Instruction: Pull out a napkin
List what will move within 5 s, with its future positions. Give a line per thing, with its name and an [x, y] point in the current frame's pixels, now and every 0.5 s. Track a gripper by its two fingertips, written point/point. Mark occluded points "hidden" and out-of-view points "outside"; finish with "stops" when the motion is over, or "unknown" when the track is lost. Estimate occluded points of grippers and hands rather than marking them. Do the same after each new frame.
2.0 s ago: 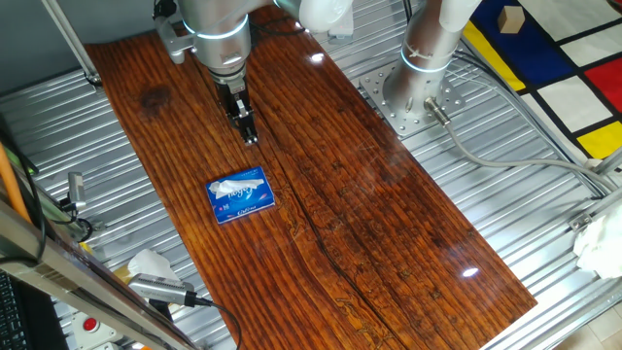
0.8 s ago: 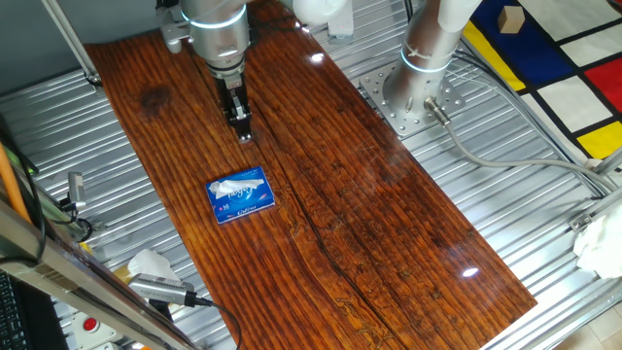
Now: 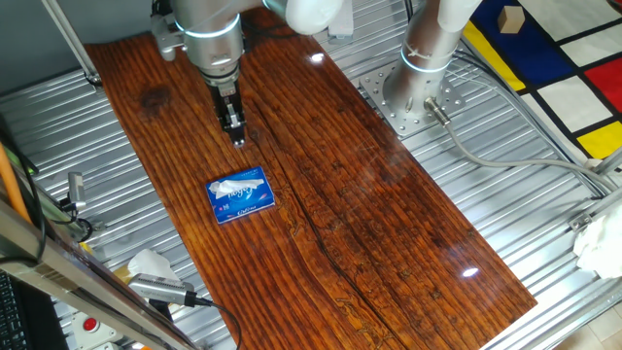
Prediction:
gripper: [238, 145]/[231, 125] [231, 145]/[226, 133] [224, 145]/[219, 133] [218, 147]/[213, 135] [209, 160]/[205, 147] [213, 168]/[209, 154] [219, 175]/[216, 161] [223, 180]/[220, 166] [226, 183]/[223, 169] [228, 187]/[223, 167] [229, 189]/[225, 168]

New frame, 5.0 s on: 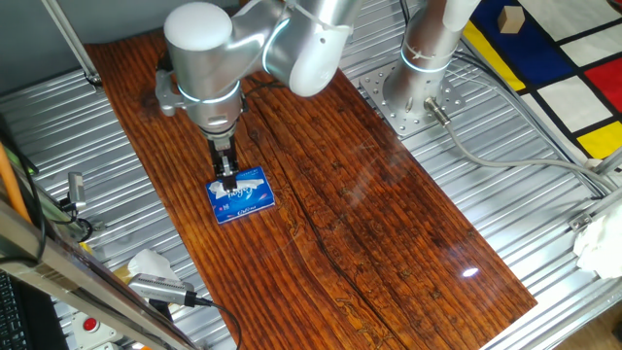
gripper: [229, 189]/[225, 168] [232, 191]/[228, 170] [233, 192]/[228, 172] [233, 191]/[229, 174] [233, 191]/[229, 173] [233, 191]/[229, 173] [233, 191]/[229, 173] [235, 191]/[231, 174] [251, 176]/[245, 155] [240, 174]/[235, 153] [225, 179]/[221, 162]

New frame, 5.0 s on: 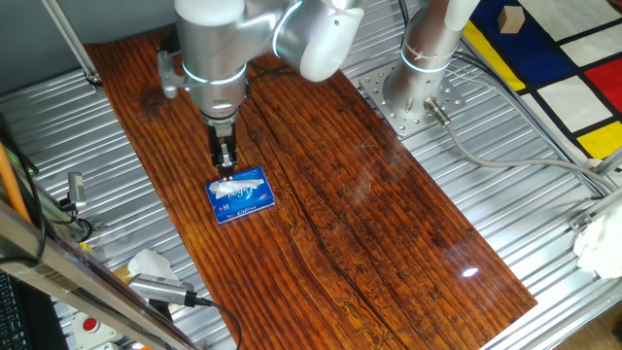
gripper: [225, 179]/[221, 162] [217, 188]/[214, 174] [218, 185]/[215, 171] [219, 187]/[216, 173] [215, 185]/[212, 171] [217, 184]/[214, 172] [217, 181]/[216, 174] stops

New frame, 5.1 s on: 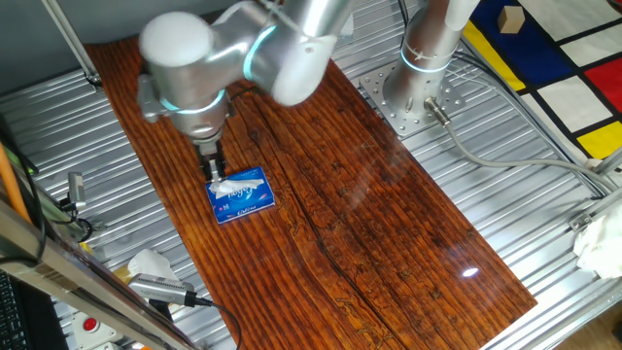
gripper: [216, 177]/[216, 177] [217, 180]/[215, 176] [217, 179]/[215, 175] [216, 178]/[216, 178] [217, 177]/[217, 177] [216, 178]/[216, 178] [216, 179]/[216, 178] [216, 186]/[215, 179] [216, 187]/[215, 180] stops

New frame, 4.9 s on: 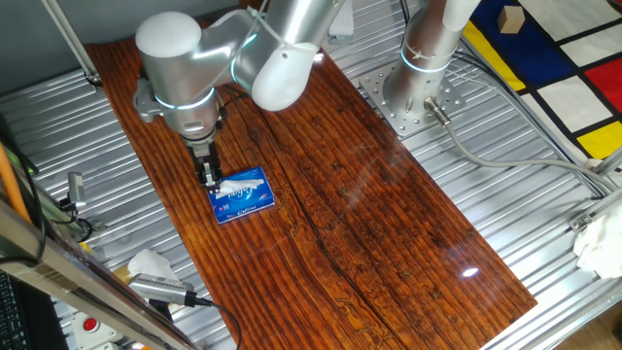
white paper napkin: [234, 187] [234, 187] [234, 187] [234, 187] [234, 187] [234, 186] [234, 186] [233, 184] [231, 180] [226, 178] [221, 175]
gripper: [215, 191]/[214, 184] [216, 190]/[215, 184] [216, 190]/[215, 184] [216, 192]/[215, 185] [216, 192]/[215, 186] [215, 189]/[215, 189] [213, 186]/[213, 186] [211, 182]/[211, 182] [208, 172]/[208, 172] [197, 168]/[197, 168] [187, 160]/[187, 160]

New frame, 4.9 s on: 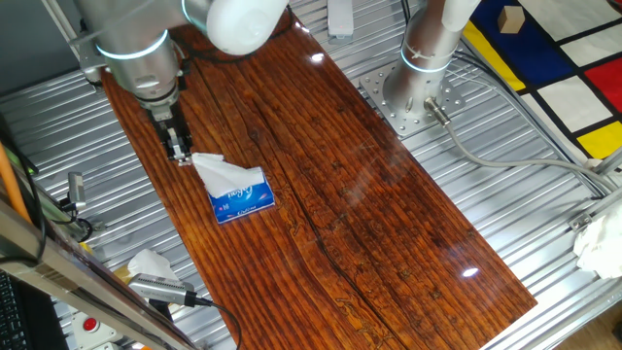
white paper napkin: [222, 175] [219, 175] [213, 170] [209, 183] [208, 199] [212, 210] [213, 222] stops
gripper: [188, 160]/[188, 160] [186, 158]/[186, 158] [183, 156]/[183, 156] [178, 171]/[178, 171] [180, 185]/[180, 185] [185, 203]/[185, 203] [187, 213]/[187, 213] [191, 216]/[191, 216] [193, 211]/[193, 211] stops

